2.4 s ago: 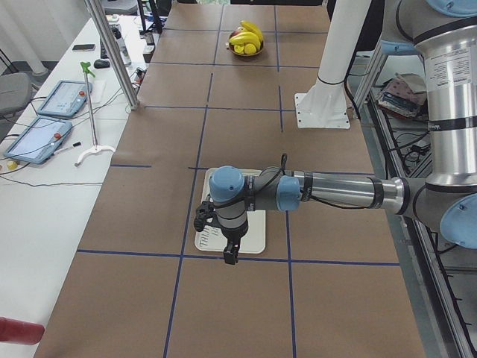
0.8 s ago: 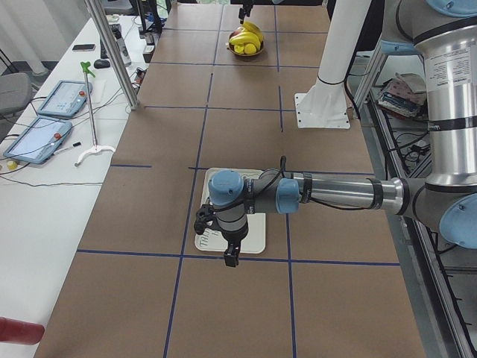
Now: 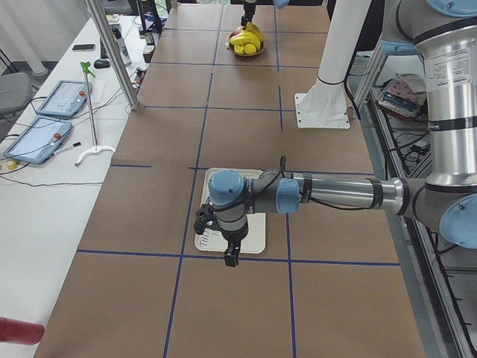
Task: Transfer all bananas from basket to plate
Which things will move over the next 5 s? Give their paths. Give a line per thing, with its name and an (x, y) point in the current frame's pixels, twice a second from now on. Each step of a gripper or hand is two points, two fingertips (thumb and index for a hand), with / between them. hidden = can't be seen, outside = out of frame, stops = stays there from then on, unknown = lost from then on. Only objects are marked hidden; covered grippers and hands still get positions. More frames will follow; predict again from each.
yellow banana: (253, 29) (255, 26) (257, 22) (260, 19) (256, 19) (252, 19) (246, 31) hidden hidden hidden hidden
hand on the left: outside outside outside outside outside outside outside outside outside (51, 8)/(51, 12) (48, 18)/(48, 23)
robot's left gripper: (235, 263)/(243, 237) (236, 263)/(243, 238) (236, 263)/(243, 237) (236, 263)/(243, 237) (234, 259)/(242, 234) (205, 237)/(219, 215) (198, 201)/(213, 184) (215, 157)/(226, 142) (229, 114)/(240, 100) (241, 93)/(253, 78) (248, 86)/(260, 71)
robot's right gripper: (245, 31)/(251, 24) (248, 32)/(250, 28) (253, 28)/(254, 24) (254, 21)/(255, 18) (251, 19)/(252, 17) (246, 21)/(247, 20) (239, 32)/(241, 31) (237, 49)/(238, 48) (235, 64)/(237, 64) (233, 76)/(234, 75) (236, 79)/(237, 79)

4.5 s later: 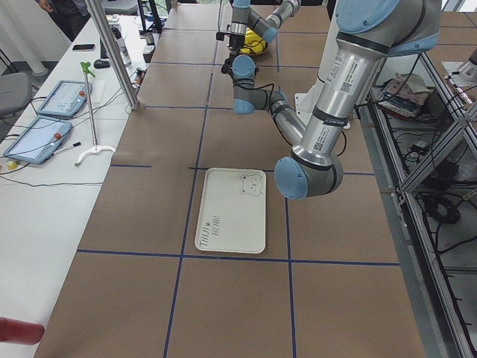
yellow banana: hidden hidden hidden (242, 75) (242, 76) (241, 81) (240, 86) (236, 95) (232, 103) (228, 115) (222, 136)
hand on the left: (51, 8)/(51, 12) (48, 19)/(48, 23) (44, 29)/(45, 34) (42, 41)/(43, 46) (46, 59)/(47, 65) (37, 68)/(40, 72) (25, 75)/(30, 79) (24, 74)/(29, 78) (29, 74)/(34, 78) (32, 73)/(37, 77) (33, 69)/(36, 73)
hand on the right: outside outside outside outside (50, 4)/(46, 4) (36, 40)/(37, 42) (22, 73)/(28, 76) (21, 72)/(28, 75) (27, 72)/(33, 75) (31, 70)/(37, 73) (32, 63)/(37, 65)
robot's left gripper: (241, 93)/(253, 78) (248, 86)/(260, 71) (248, 86)/(260, 72) (253, 85)/(263, 73) (255, 84)/(263, 75) (256, 84)/(261, 78) (254, 87)/(259, 80) (245, 99)/(248, 92) (240, 107)/(242, 99) (243, 116)/(245, 110) (240, 142)/(244, 137)
robot's right gripper: (233, 76)/(234, 75) (236, 79)/(237, 79) (237, 80)/(239, 79) (237, 79)/(238, 79) (237, 79)/(238, 79) (234, 77)/(237, 77) (232, 76)/(236, 76) (228, 75)/(234, 71) (228, 67)/(234, 61) (230, 59)/(234, 51) (233, 47)/(235, 38)

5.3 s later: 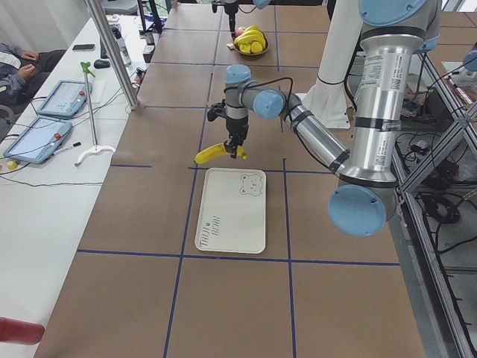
yellow banana: (218, 151) (215, 191) (217, 222) (229, 230) (229, 227) stops
robot's left gripper: (233, 159)/(238, 153) (223, 203)/(229, 195) (231, 225)/(235, 216) (231, 231)/(238, 217) (225, 223)/(236, 204) (214, 192)/(224, 173) (214, 182)/(223, 164) stops
robot's right gripper: (235, 37)/(235, 29) (238, 25)/(237, 17) (239, 24)/(237, 16) (239, 23)/(237, 16) (239, 23)/(237, 15) (244, 23)/(242, 15) (252, 24)/(249, 17) (253, 29)/(252, 22) (255, 34)/(254, 28) (257, 36)/(256, 31) (257, 37)/(257, 33)

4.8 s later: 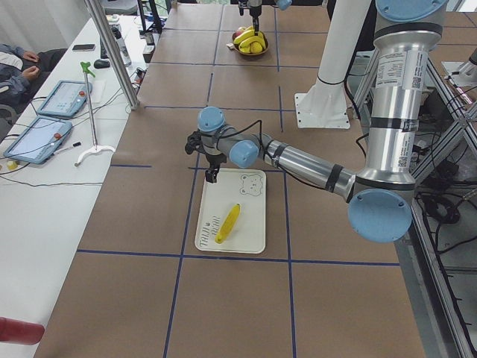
yellow banana: (248, 35) (246, 32) (242, 24) (239, 26) (237, 45) (235, 63) (238, 73) (241, 76) stops
robot's left gripper: (215, 181)/(224, 163) (215, 181)/(224, 163) (215, 180)/(224, 162) (214, 161)/(221, 143) (227, 128)/(230, 110) (235, 103)/(235, 84) (240, 90)/(238, 72) (239, 87)/(236, 69) (240, 88)/(237, 72) (241, 84)/(238, 73) (241, 84)/(239, 73)
robot's right gripper: (257, 37)/(256, 32) (257, 36)/(256, 33) (252, 24)/(252, 21) (246, 22)/(247, 21) (240, 40)/(241, 39) (241, 64)/(243, 63) (250, 76)/(251, 76) (255, 80)/(256, 80) stops

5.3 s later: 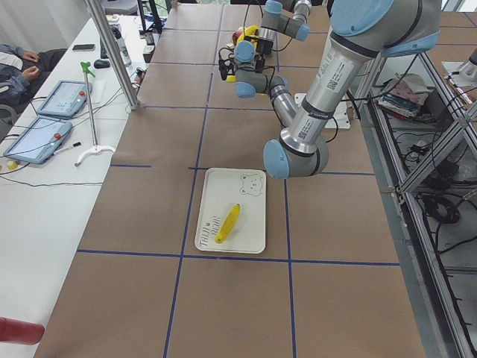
yellow banana: (241, 78) (242, 79) (235, 101) (227, 125) (223, 146) (225, 160) (228, 174) (229, 181) stops
robot's left gripper: (241, 83)/(239, 74) (241, 83)/(240, 77) (236, 92)/(235, 86) (221, 122)/(219, 116) (217, 161)/(214, 154) (220, 183)/(217, 177) (225, 181)/(220, 167) (230, 161)/(226, 143) (230, 153)/(227, 135) stops
robot's right gripper: (257, 82)/(258, 82) (255, 81)/(257, 81) (249, 73)/(252, 72) (240, 67)/(245, 63) (237, 62)/(241, 58) (236, 61)/(240, 56) (236, 61)/(241, 56) (242, 55)/(246, 49) (249, 49)/(249, 42) (249, 39)/(245, 32) (254, 38)/(248, 33)

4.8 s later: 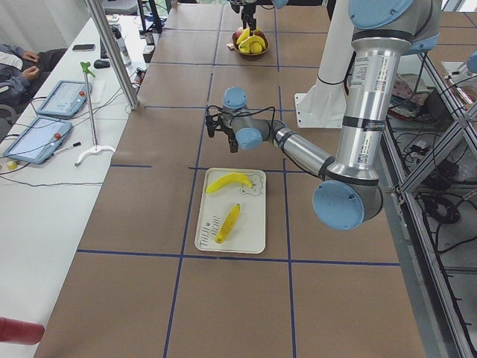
yellow banana: (253, 40) (253, 40) (253, 40) (253, 40) (253, 40) (250, 47) (247, 56) (244, 65) hidden hidden hidden
robot's left gripper: (232, 151)/(229, 133) (233, 151)/(230, 134) (233, 152)/(230, 134) (233, 152)/(230, 134) (233, 151)/(230, 134) (233, 150)/(230, 132) (235, 129)/(231, 112) (238, 100)/(232, 83) (238, 85)/(233, 67) (240, 86)/(235, 68) (243, 88)/(238, 71)
robot's right gripper: (252, 37)/(246, 31) (255, 40)/(249, 35) (255, 42)/(249, 37) (257, 44)/(251, 40) (256, 45)/(253, 43) (253, 37)/(250, 35) (242, 43)/(241, 42) (240, 65)/(240, 64) (249, 79)/(249, 79) (255, 83)/(255, 83) (255, 83)/(255, 83)

